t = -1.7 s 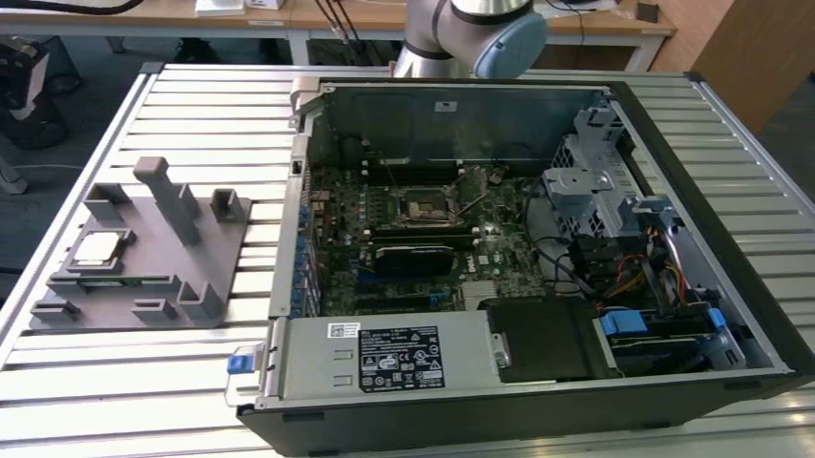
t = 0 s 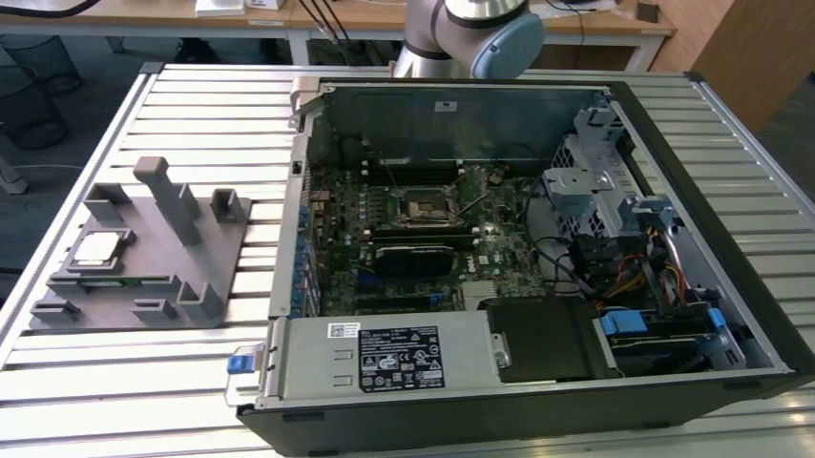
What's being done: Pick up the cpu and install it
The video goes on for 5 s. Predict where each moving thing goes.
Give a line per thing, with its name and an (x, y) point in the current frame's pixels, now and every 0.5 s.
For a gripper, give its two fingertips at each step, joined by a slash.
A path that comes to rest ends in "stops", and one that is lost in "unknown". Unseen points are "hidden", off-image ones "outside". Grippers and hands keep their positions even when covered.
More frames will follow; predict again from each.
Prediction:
gripper: (6, 150)/(5, 150) (6, 150)/(6, 150) (8, 152)/(7, 152) (9, 154)/(9, 154) (11, 155)/(10, 155) (12, 157)/(11, 157) (14, 158)/(13, 158) (15, 160)/(14, 160) stops

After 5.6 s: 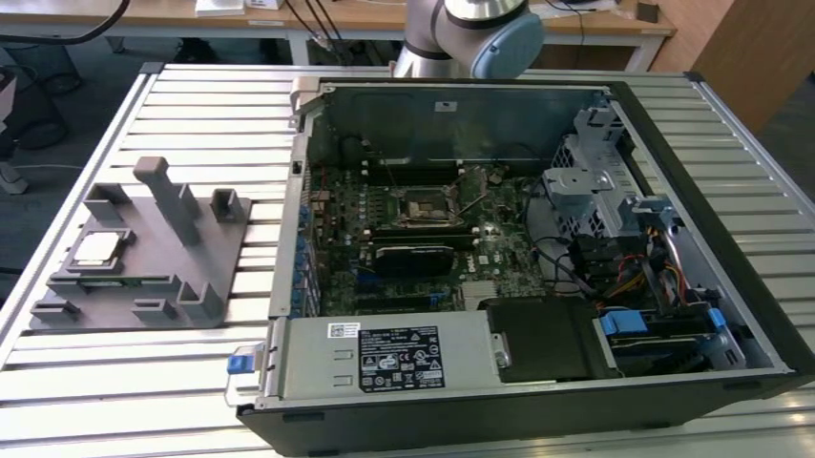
gripper: (20, 166)/(19, 166) (21, 167)/(20, 167) (22, 169)/(21, 169) (23, 170)/(22, 170) (24, 172)/(24, 172) (25, 174)/(25, 174) (27, 176)/(26, 176) (40, 180)/(21, 180) (55, 185)/(14, 184) (61, 190)/(16, 189) (65, 196)/(20, 194)

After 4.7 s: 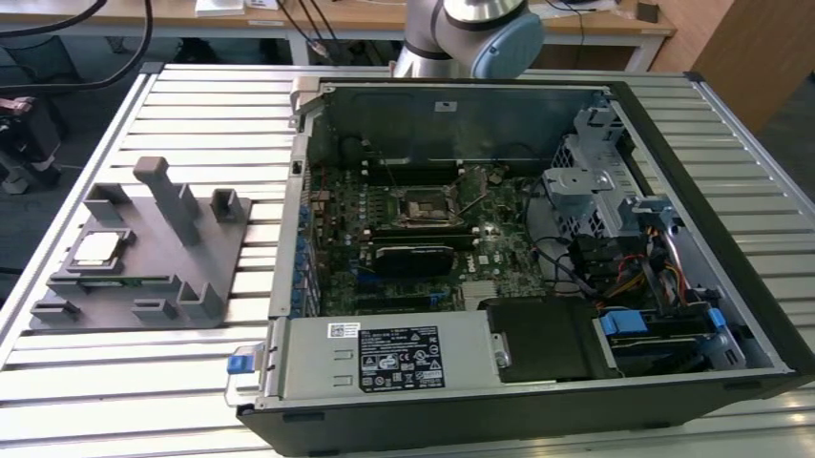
gripper: (63, 193)/(17, 191) (66, 198)/(22, 196) (70, 204)/(27, 201) (72, 207)/(29, 205) (75, 210)/(32, 208) (83, 215)/(40, 213) (88, 218)/(44, 219) (92, 223)/(49, 224) (98, 227)/(50, 228) (101, 232)/(54, 233) (104, 236)/(57, 237)

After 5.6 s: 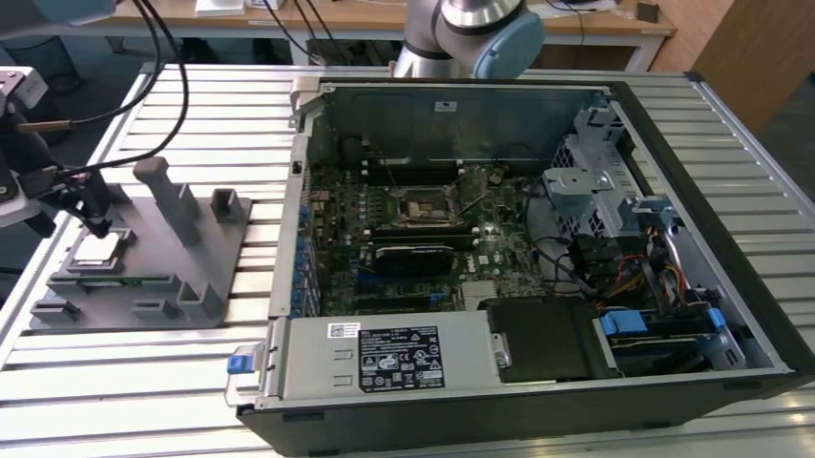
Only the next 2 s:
gripper: (109, 240)/(63, 241) (112, 243)/(66, 244) (114, 246)/(68, 246) (117, 248)/(72, 249) (120, 251)/(76, 252)

